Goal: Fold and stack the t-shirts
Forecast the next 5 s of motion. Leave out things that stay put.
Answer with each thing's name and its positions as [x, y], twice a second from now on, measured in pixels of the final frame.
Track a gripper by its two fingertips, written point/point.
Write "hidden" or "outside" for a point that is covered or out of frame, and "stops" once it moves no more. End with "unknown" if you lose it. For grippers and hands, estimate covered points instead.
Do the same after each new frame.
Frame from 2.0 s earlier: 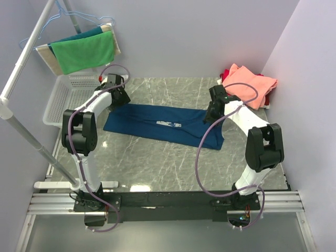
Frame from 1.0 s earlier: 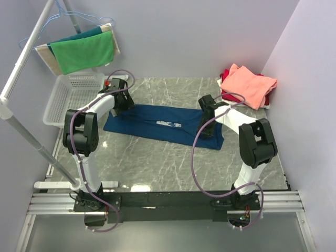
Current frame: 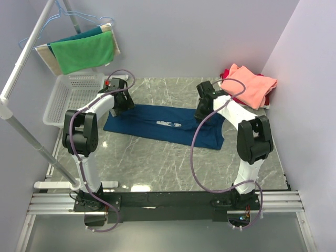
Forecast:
navy blue t-shirt: [167, 125] [167, 125] [167, 124] [167, 124] [167, 125] [167, 125] [168, 127] [168, 131] [165, 138] [161, 142] [157, 140]
robot's left gripper: [120, 115]/[132, 109] [119, 115]/[132, 109] [120, 112]/[132, 106] [120, 111]/[133, 105] [120, 117]/[132, 112] [116, 121]/[128, 116] [117, 129]/[130, 123] [117, 143]/[130, 135] [116, 158]/[129, 149] [111, 141]/[126, 131] [108, 137]/[123, 127]
robot's right gripper: [198, 121]/[198, 121] [193, 110]/[193, 110] [188, 102]/[194, 105] [185, 109]/[193, 111] [159, 120]/[167, 120] [154, 127]/[161, 126] [169, 124]/[176, 124] [190, 104]/[198, 106] [193, 118]/[200, 119] [192, 127]/[199, 128] [187, 118]/[194, 119]

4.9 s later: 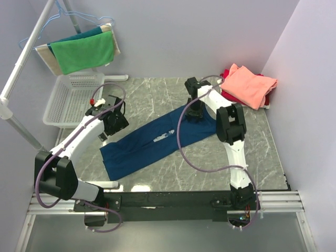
navy blue t-shirt: [158, 141] [155, 137] [154, 135] [154, 135] [154, 135] [157, 138] [161, 144] [162, 145] [162, 145] [160, 146] [153, 133]
robot's left gripper: [107, 137]/[123, 127] [121, 130]/[137, 124] [127, 124]/[143, 118] [133, 114]/[148, 109] [134, 113]/[149, 108] [135, 112]/[150, 108] [141, 112]/[155, 108] [168, 108]/[183, 108] [173, 115]/[187, 116] [164, 112]/[179, 110] [144, 100]/[158, 95]
robot's right gripper: [188, 120]/[195, 122] [178, 106]/[185, 109] [173, 85]/[181, 86] [143, 139]/[150, 135] [135, 160]/[141, 156] [142, 164]/[148, 160] [165, 174]/[171, 170] [167, 163]/[174, 160] [183, 139]/[191, 139] [193, 138]/[201, 139] [188, 144]/[196, 145]

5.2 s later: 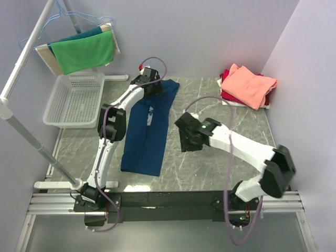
navy blue t-shirt: [149, 127] [149, 127] [149, 127] [150, 127] [154, 131] [157, 134] stops
robot's left gripper: [147, 96]/[161, 92] [133, 78]/[150, 73] [126, 105]/[143, 101] [124, 103]/[141, 98] [121, 107]/[138, 102] [117, 124]/[134, 118] [124, 152]/[141, 146] [131, 176]/[142, 170] [133, 184]/[141, 179] [140, 184]/[145, 181] [140, 183]/[140, 183]
robot's right gripper: [183, 151]/[191, 150] [157, 159]/[163, 156] [152, 165]/[158, 161] [155, 167]/[159, 164] [167, 173]/[171, 171] [174, 174]/[175, 173] [174, 172]/[181, 170] [171, 172]/[178, 171] [173, 179]/[179, 178] [173, 182]/[179, 182] [175, 184]/[175, 184]

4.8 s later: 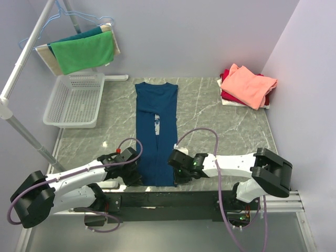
navy blue t-shirt: [157, 134] [157, 137] [157, 133] [157, 125] [157, 119] [157, 117] [157, 116] stops
robot's left gripper: [142, 183]/[142, 183] [137, 185]/[137, 185] [138, 179]/[138, 179] [140, 154]/[140, 154] [142, 127]/[142, 127] [137, 118]/[144, 115] [126, 102]/[138, 98] [133, 122]/[141, 120] [138, 128]/[146, 126] [141, 116]/[150, 114] [132, 109]/[142, 106]
robot's right gripper: [175, 183]/[175, 183] [177, 187]/[177, 187] [174, 181]/[174, 181] [176, 155]/[176, 155] [176, 130]/[176, 130] [170, 117]/[179, 117] [175, 105]/[183, 107] [166, 133]/[175, 132] [160, 130]/[168, 130] [164, 117]/[171, 117] [167, 99]/[173, 100]

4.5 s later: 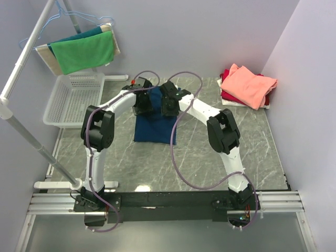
navy blue t-shirt: [156, 114] [156, 114] [155, 114] [155, 114] [154, 116] [152, 120] [152, 121] [152, 121] [152, 121] [152, 121] [151, 127]
robot's left gripper: [141, 115]/[149, 113] [131, 110]/[141, 107] [131, 117]/[140, 114] [126, 138]/[136, 135] [125, 140]/[134, 137] [123, 146]/[132, 143] [125, 147]/[135, 142] [131, 151]/[139, 146] [124, 151]/[132, 146] [128, 147]/[133, 143] [129, 151]/[129, 151]
robot's right gripper: [164, 115]/[171, 115] [167, 99]/[173, 100] [167, 115]/[173, 115] [156, 110]/[162, 111] [157, 112]/[163, 113] [170, 102]/[175, 103] [179, 119]/[188, 121] [172, 143]/[180, 144] [167, 144]/[175, 145] [164, 148]/[170, 149] [170, 153]/[170, 153]

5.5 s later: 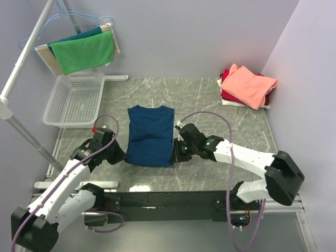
navy blue t-shirt: [151, 137] [150, 139] [150, 136] [149, 135] [149, 131] [149, 128] [149, 127] [149, 128] [147, 131] stops
robot's left gripper: [127, 156]/[127, 156] [123, 154]/[123, 154] [120, 143]/[120, 143] [127, 128]/[127, 128] [130, 113]/[130, 113] [121, 110]/[132, 104] [128, 127]/[137, 123] [132, 135]/[139, 131] [131, 143]/[139, 140] [126, 141]/[135, 137] [113, 116]/[124, 110]
robot's right gripper: [170, 162]/[170, 162] [171, 164]/[171, 164] [170, 147]/[170, 147] [171, 129]/[171, 129] [169, 120]/[169, 120] [168, 107]/[176, 109] [158, 130]/[165, 130] [160, 138]/[163, 138] [164, 145]/[166, 145] [171, 151]/[172, 151] [173, 143]/[186, 142]

